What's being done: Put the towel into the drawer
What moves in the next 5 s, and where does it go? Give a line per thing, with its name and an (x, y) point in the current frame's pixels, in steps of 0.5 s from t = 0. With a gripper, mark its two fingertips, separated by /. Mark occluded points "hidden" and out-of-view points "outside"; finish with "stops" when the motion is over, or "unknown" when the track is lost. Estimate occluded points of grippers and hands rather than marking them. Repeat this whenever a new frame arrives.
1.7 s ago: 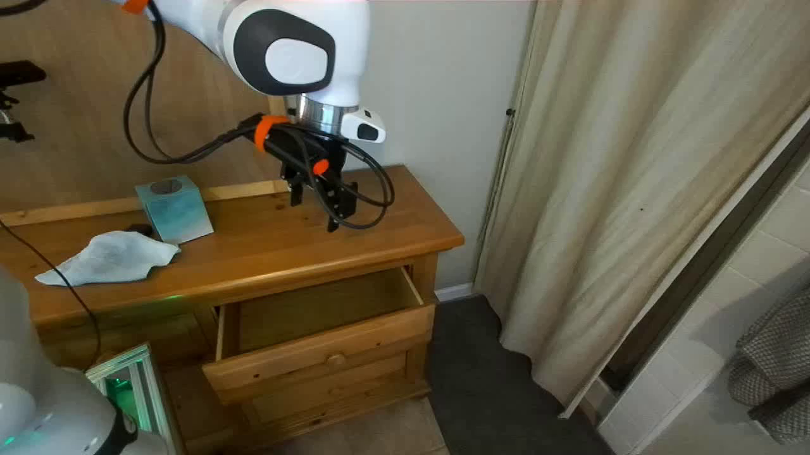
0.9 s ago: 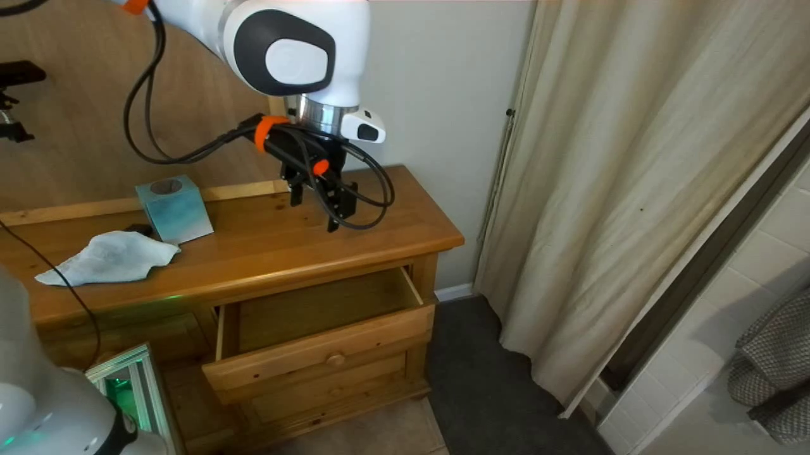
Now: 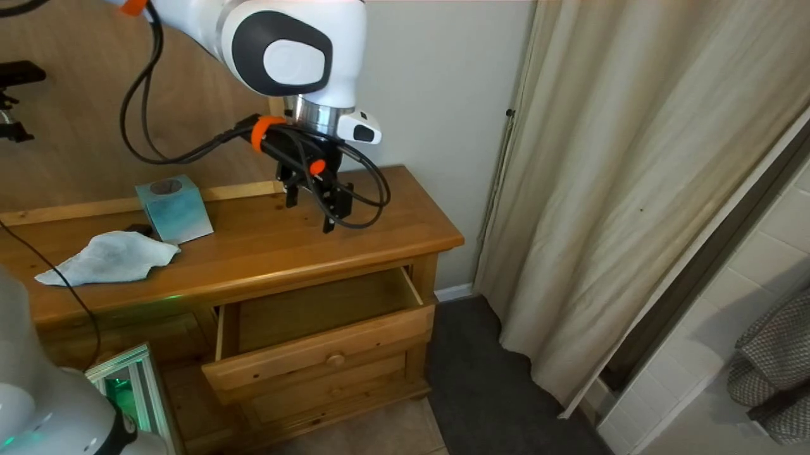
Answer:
gripper: (327, 231)/(293, 209) (266, 239)/(230, 215) (189, 220)/(144, 194) (180, 221)/(132, 195) (158, 232)/(116, 206) (137, 235)/(108, 205) (117, 244)/(77, 216) (118, 245)/(78, 217) (133, 239)/(93, 214) (161, 249)/(124, 228) (168, 258)/(131, 239)

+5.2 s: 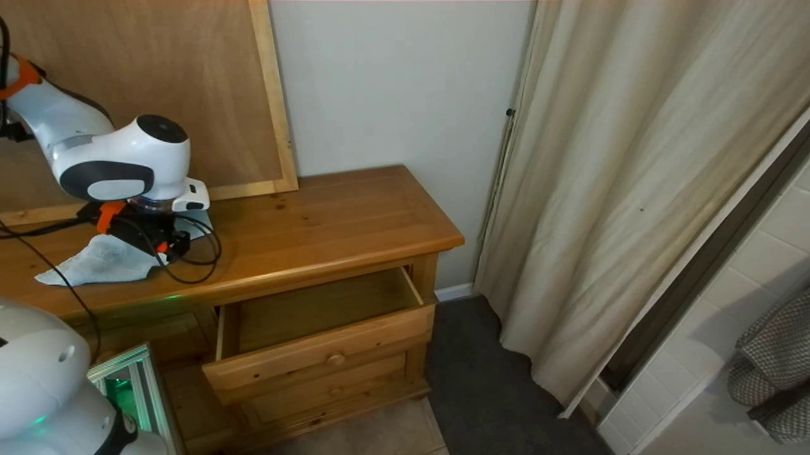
light blue towel: (110, 259) (110, 259) (110, 259) (108, 259) (107, 257) (120, 243) (160, 212) (169, 204) (196, 210) (250, 219) (304, 228)
gripper: (169, 259)/(133, 240) (176, 261)/(139, 244) (174, 260)/(139, 246) (156, 258)/(140, 252) (147, 237)/(145, 237) (152, 210)/(151, 210) (146, 162)/(145, 162) (148, 158)/(147, 158) (161, 156)/(160, 156) (247, 144)/(247, 144) (302, 171)/(302, 171)

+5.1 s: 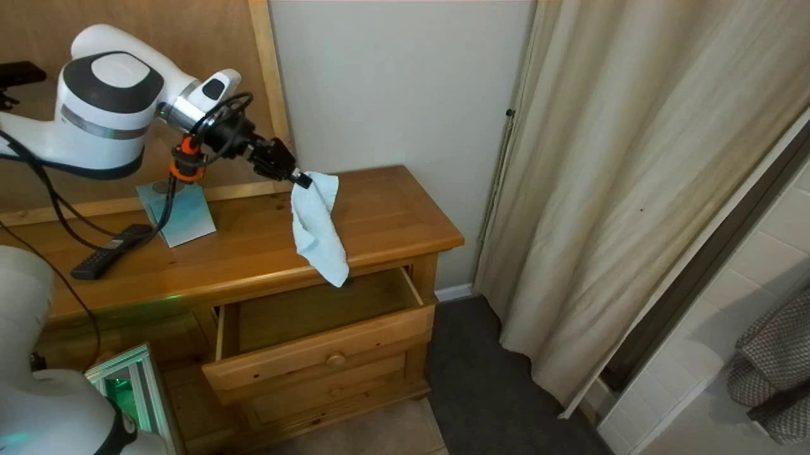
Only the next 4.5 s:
light blue towel: (319, 230) (318, 241) (318, 252) (317, 265) (314, 293) (310, 319) (302, 335) (301, 344) stops
gripper: (308, 183)/(308, 184) (313, 211)/(312, 211) (313, 212)/(312, 212) (314, 224)/(314, 224) (318, 263)/(317, 263) (314, 299)/(313, 298) (302, 319)/(302, 318) (300, 327)/(293, 320) (320, 314)/(297, 300) (336, 263)/(304, 254)

